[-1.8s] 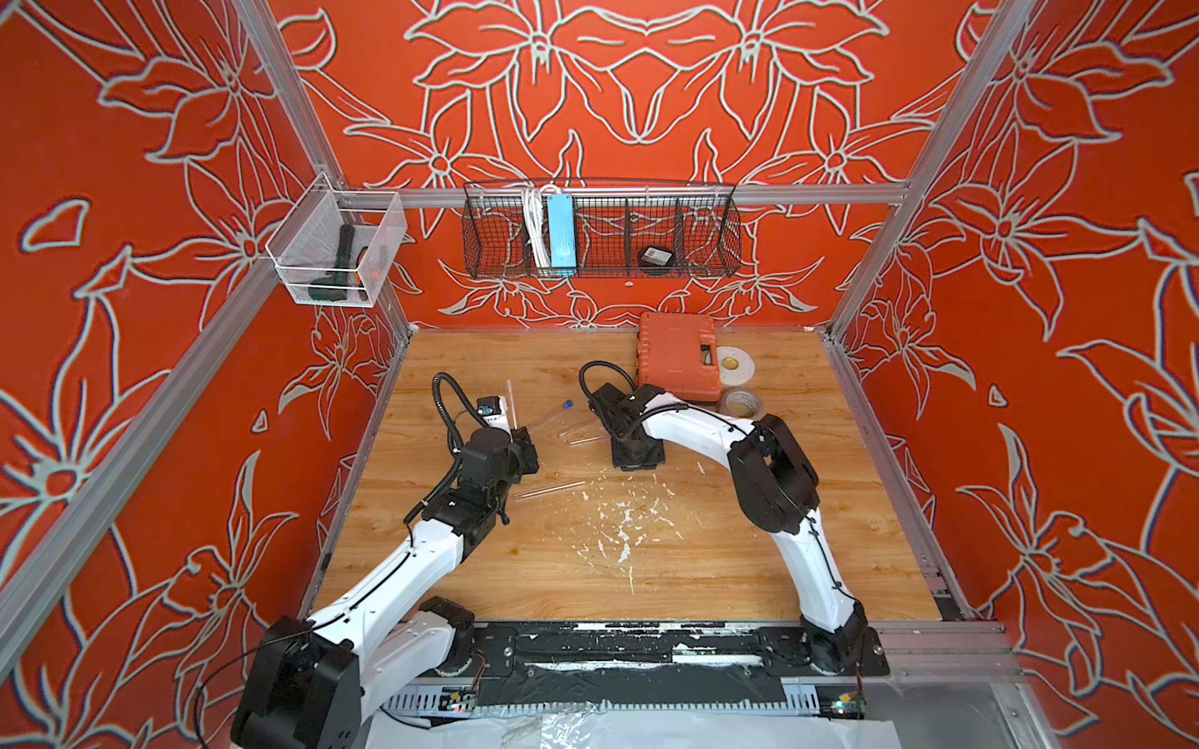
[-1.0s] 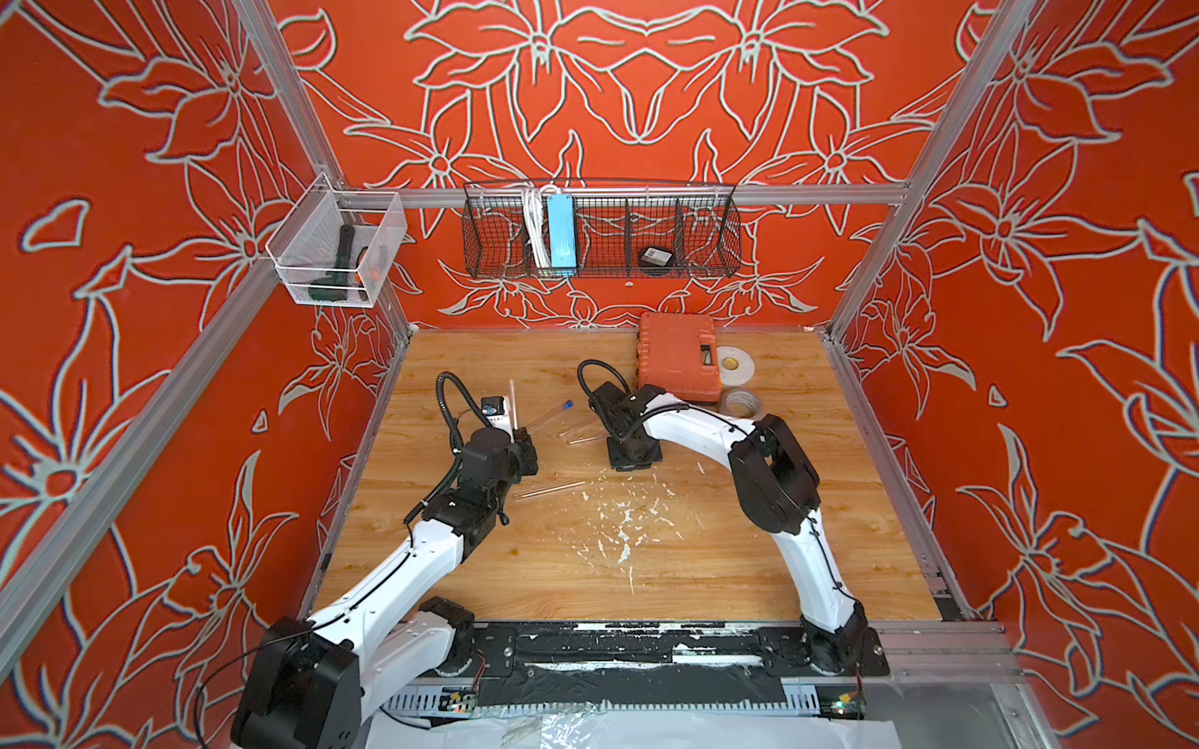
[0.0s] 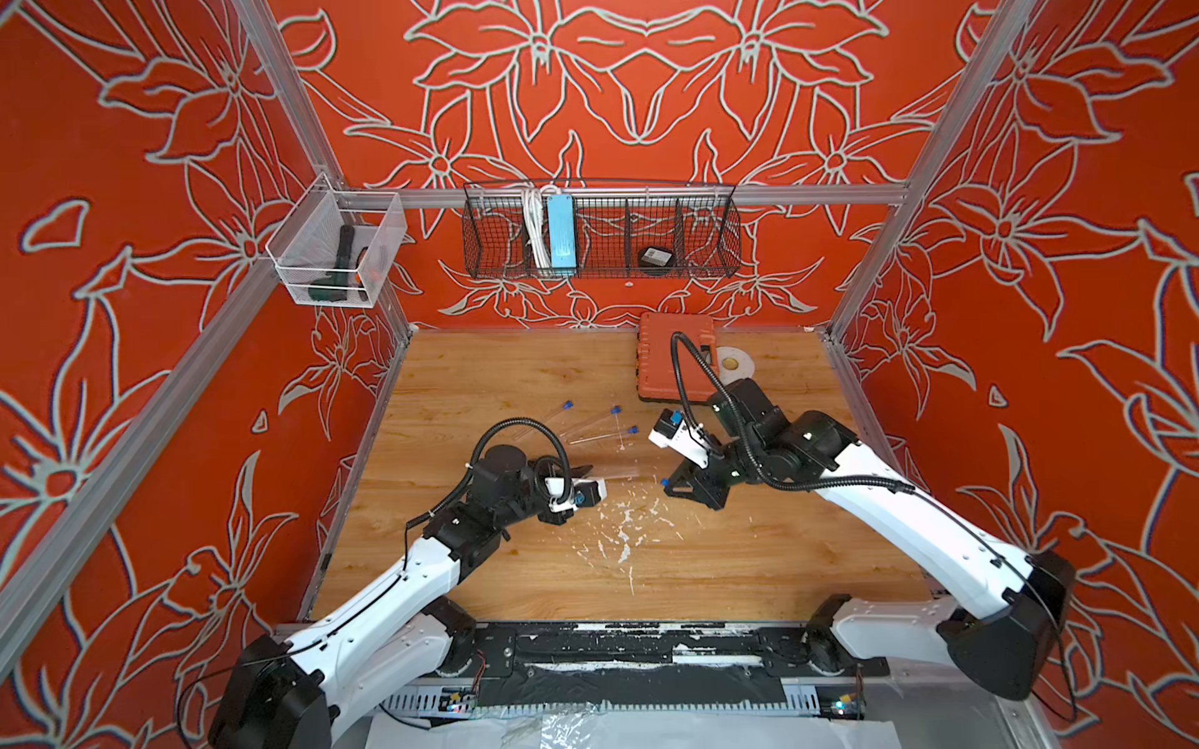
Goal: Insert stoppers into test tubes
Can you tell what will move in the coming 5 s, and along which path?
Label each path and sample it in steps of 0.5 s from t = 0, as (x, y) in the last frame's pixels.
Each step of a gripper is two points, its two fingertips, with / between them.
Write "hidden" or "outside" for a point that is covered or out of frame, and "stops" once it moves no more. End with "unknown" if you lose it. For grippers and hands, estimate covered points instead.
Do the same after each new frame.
clear test tube: (613, 479) (614, 483) (614, 485) (614, 485) (614, 486) (615, 488) (616, 490) (615, 487) (614, 485) (632, 516) (623, 508)
blue stopper: (665, 481) (658, 488) (653, 492) (652, 494) (653, 497) (654, 500) (654, 503) (653, 501) (651, 500) (671, 537) (661, 502)
left gripper: (588, 474)/(588, 483) (593, 476)/(592, 485) (597, 477)/(595, 487) (598, 477)/(596, 487) (600, 477)/(597, 487) (602, 478)/(598, 488) (603, 479)/(599, 488) (601, 474)/(596, 484) (599, 472)/(594, 481) (621, 497)/(613, 508) (617, 493)/(618, 506)
right gripper: (667, 479)/(667, 489) (660, 485)/(660, 495) (655, 489)/(655, 498) (654, 490)/(655, 499) (655, 493)/(657, 502) (656, 497)/(658, 506) (655, 500)/(657, 509) (653, 497)/(655, 507) (651, 496)/(653, 506) (619, 465)/(614, 480) (665, 425)/(664, 433)

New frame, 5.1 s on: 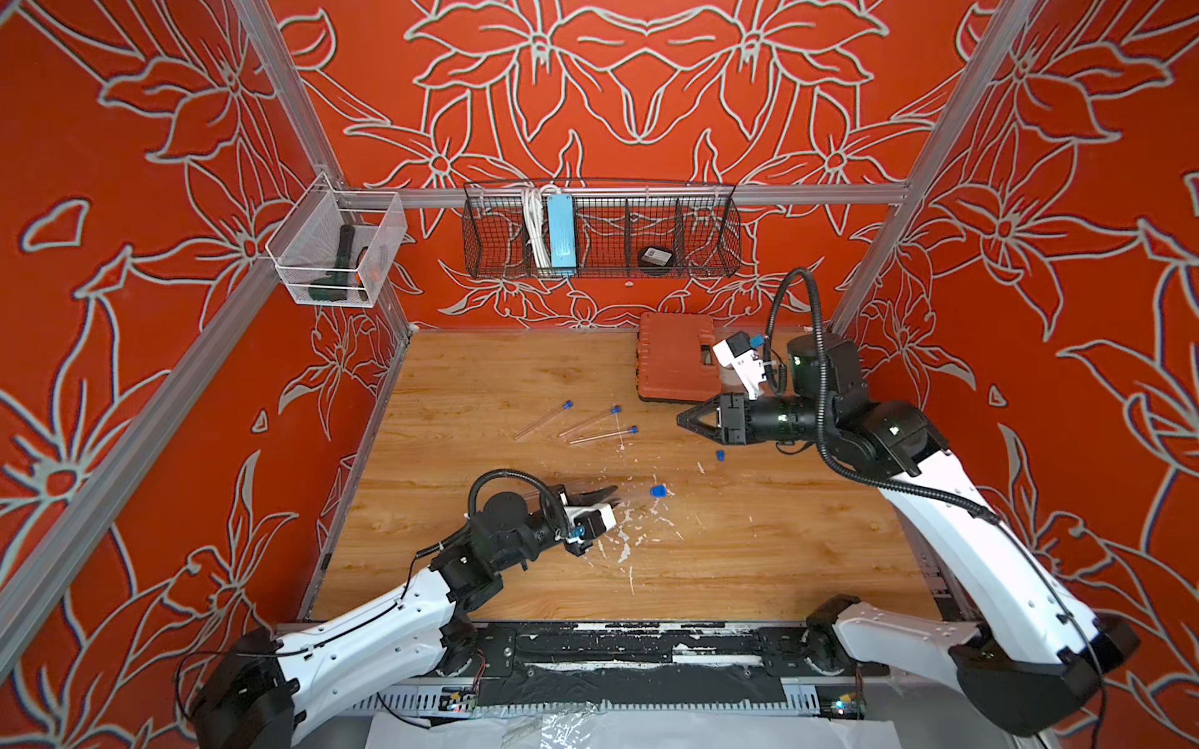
clear test tube: (620, 504) (615, 490) (612, 484) (611, 483) (613, 479) (613, 482) (613, 484) (613, 487) stops
blue stopper: (658, 491) (645, 466) (638, 457) (636, 456) (635, 451) (635, 454) (635, 458) (635, 461) (635, 465) stops
right gripper: (678, 418)/(678, 423) (662, 434)/(664, 445) (645, 447)/(648, 459) (638, 449)/(640, 460) (635, 446)/(639, 455) (636, 449)/(639, 458) (636, 452)/(639, 461) (637, 455)/(639, 464) (635, 459)/(639, 467) stops

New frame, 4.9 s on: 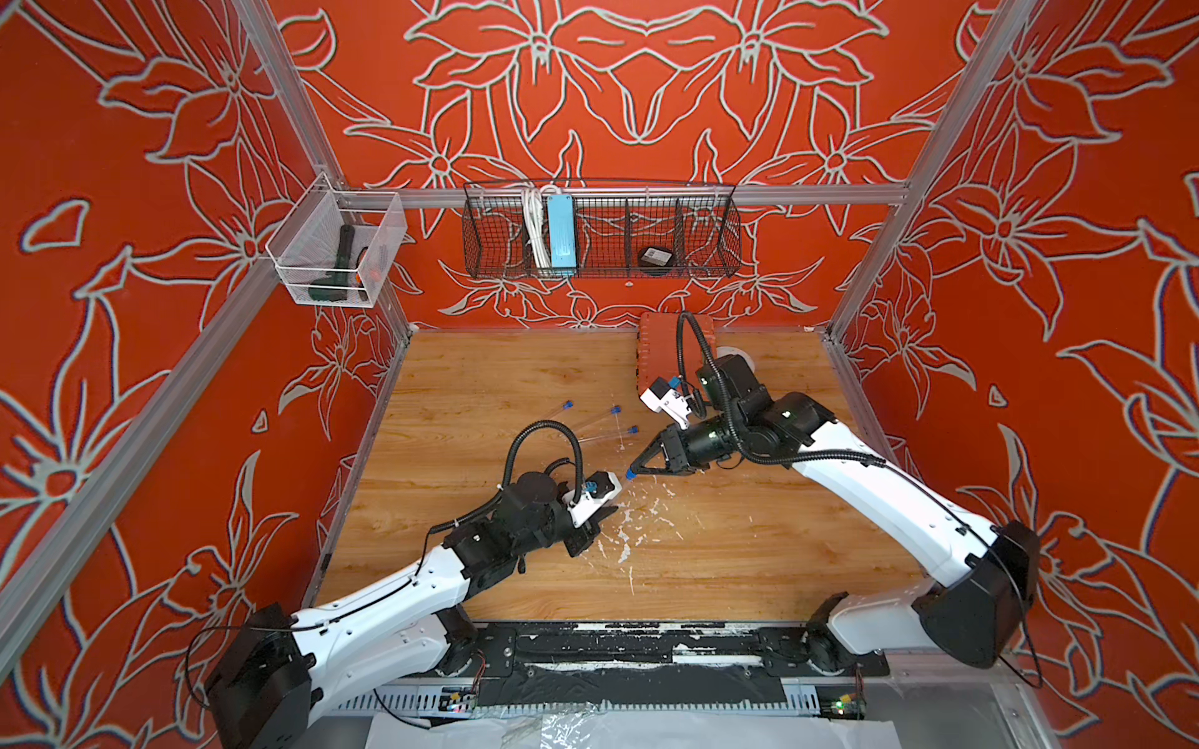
clear test tube: (609, 496) (610, 481) (610, 466) stops
blue stopper: (631, 474) (637, 464) (642, 455) stops
left gripper: (607, 492)/(618, 507) (603, 478)/(611, 493) (599, 464)/(604, 478) (596, 451)/(598, 464) (599, 451)/(601, 463) (599, 453)/(601, 464) (585, 462)/(587, 473) (569, 472)/(571, 483) (553, 482)/(555, 493) stops
right gripper: (631, 468)/(635, 476) (663, 460)/(667, 468) (695, 453)/(699, 460) (725, 446)/(729, 453) (730, 451)/(734, 458) stops

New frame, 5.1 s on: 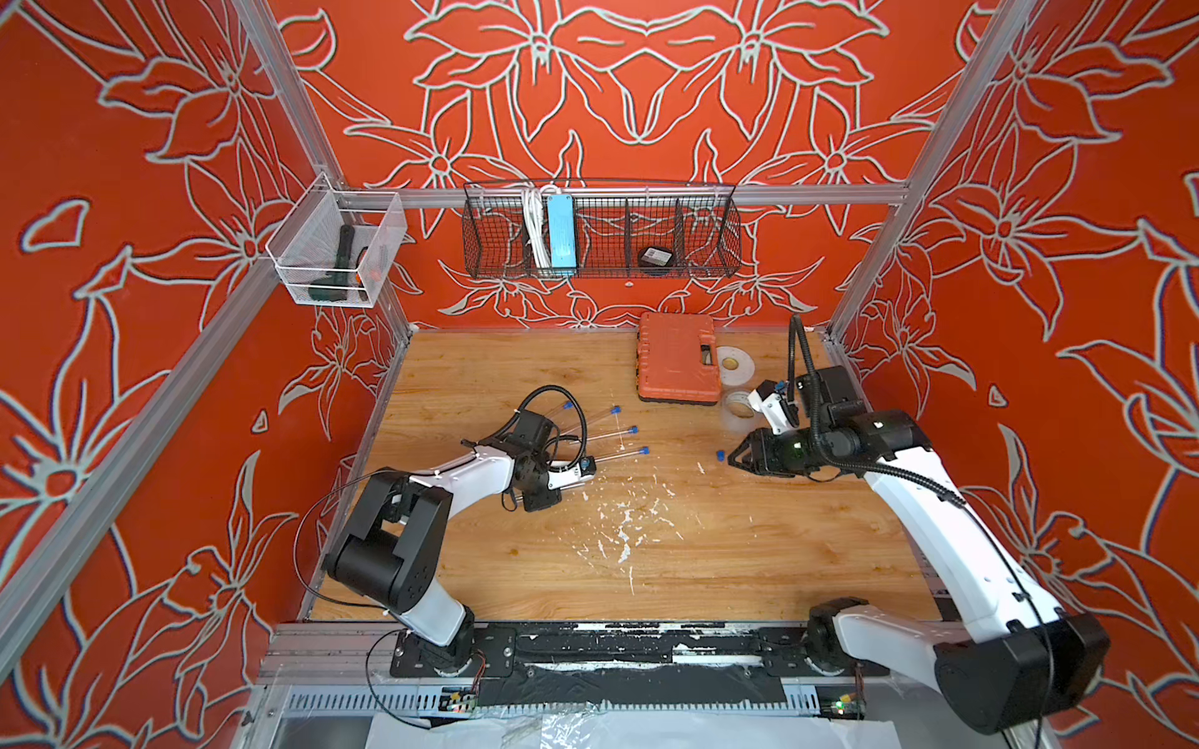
clear test tube: (555, 491) (571, 491) (594, 491) (613, 492) (616, 492) (616, 492) (617, 492) (623, 492) (620, 492) (615, 491) (620, 481)
left gripper: (549, 489)/(551, 498) (564, 489)/(566, 498) (585, 490)/(587, 500) (601, 492)/(603, 502) (605, 492)/(607, 502) (607, 492)/(610, 502) (617, 491)/(624, 505) (618, 491)/(627, 509) (616, 490)/(625, 506) (615, 487)/(624, 499) (613, 480)/(621, 490)
right gripper: (727, 457)/(731, 464) (723, 454)/(727, 462) (699, 458)/(702, 466) (663, 471)/(666, 478) (648, 476)/(652, 483) (649, 477)/(652, 485) (653, 475)/(655, 483) (657, 472)/(659, 480) (652, 473)/(654, 480) (644, 475)/(646, 483) (689, 453)/(697, 460)

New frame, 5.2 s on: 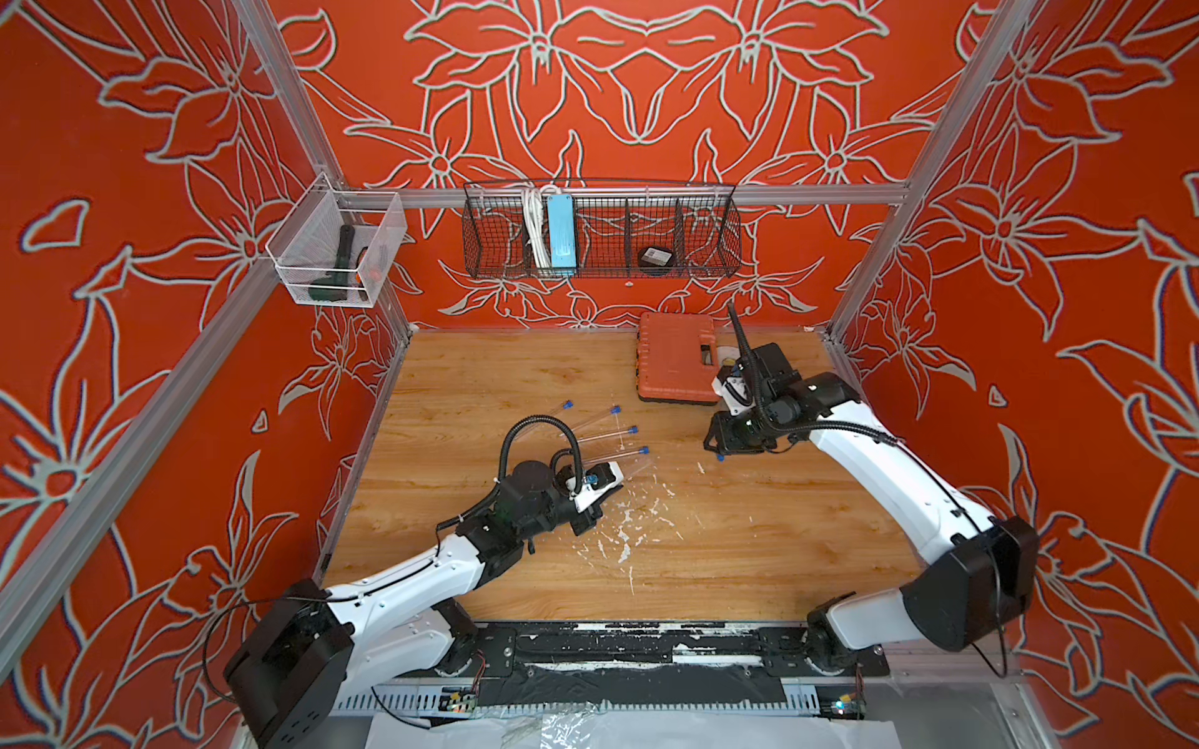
clear test tube: (622, 477) (616, 472) (611, 472) (608, 472) (591, 471) (571, 469) (556, 468) (557, 468) (565, 470) (573, 474) (579, 472)
blue stopper: (719, 455) hidden (719, 455) hidden hidden hidden (674, 504) stops
left gripper: (613, 477)/(620, 487) (608, 473)/(617, 483) (605, 472)/(614, 481) (605, 472)/(614, 481) (588, 471)/(598, 479) (566, 471)/(577, 478) (548, 472)/(559, 479) (550, 473)/(561, 481) (556, 476)/(568, 484) (564, 479)/(575, 489) (569, 477)/(581, 486)
right gripper: (706, 444)/(717, 451) (712, 456)/(727, 457) (714, 453)/(727, 453) (714, 455)/(723, 455) (713, 474)/(722, 475) (697, 491)/(706, 495) (672, 498)/(682, 507) (672, 488)/(692, 506) (680, 489)/(696, 510) (691, 494)/(695, 515) (674, 499)/(680, 516)

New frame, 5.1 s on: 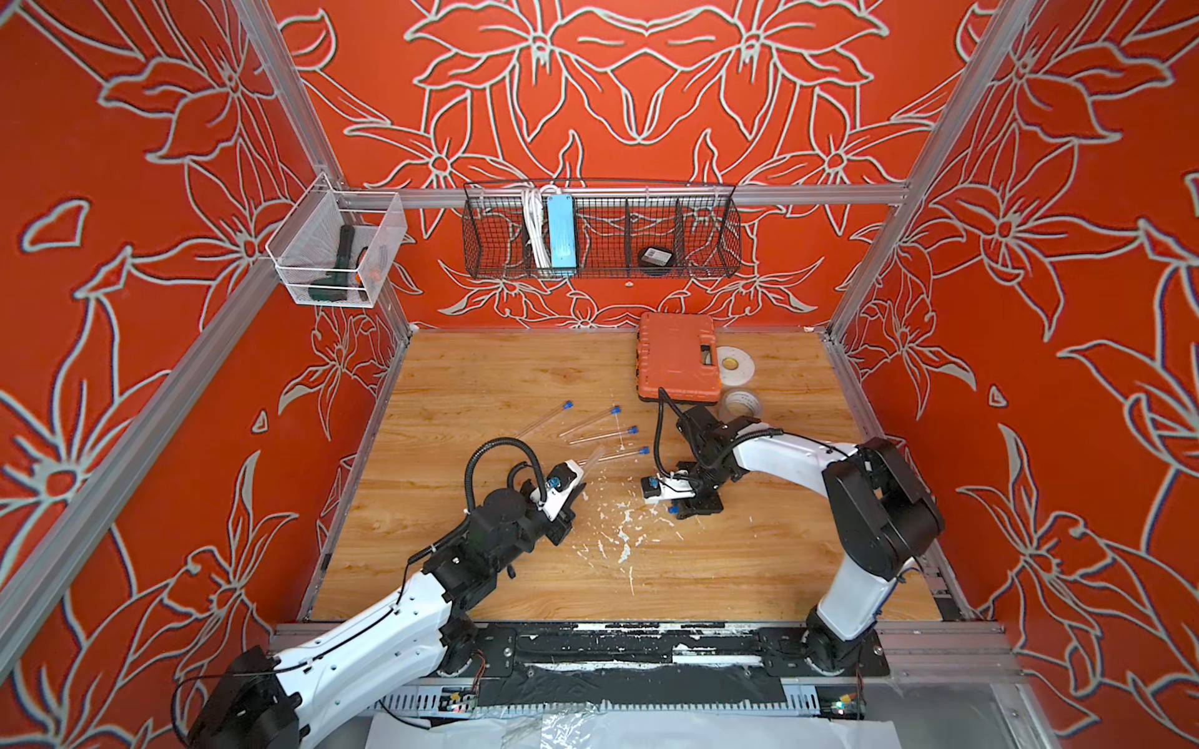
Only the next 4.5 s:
clear test tube: (581, 472) (581, 471) (589, 476) (605, 495) (614, 507) (614, 509) (614, 507) (615, 507) stops
blue stopper: (673, 511) (673, 511) (679, 503) (688, 507) (672, 516) (651, 518) (648, 515) (648, 515) (651, 519) (654, 522)
left gripper: (571, 476)/(583, 485) (571, 474)/(583, 484) (575, 480)/(584, 490) (592, 492)/(594, 502) (602, 497)/(600, 508) (604, 497)/(601, 508) (605, 494)/(601, 505) (607, 495)/(603, 506) (611, 500)/(608, 511) (614, 506)/(613, 517)
right gripper: (671, 502)/(676, 517) (669, 505)/(675, 515) (678, 498)/(681, 508) (688, 501)/(691, 513) (673, 510)/(675, 521) (653, 512)/(655, 523) stops

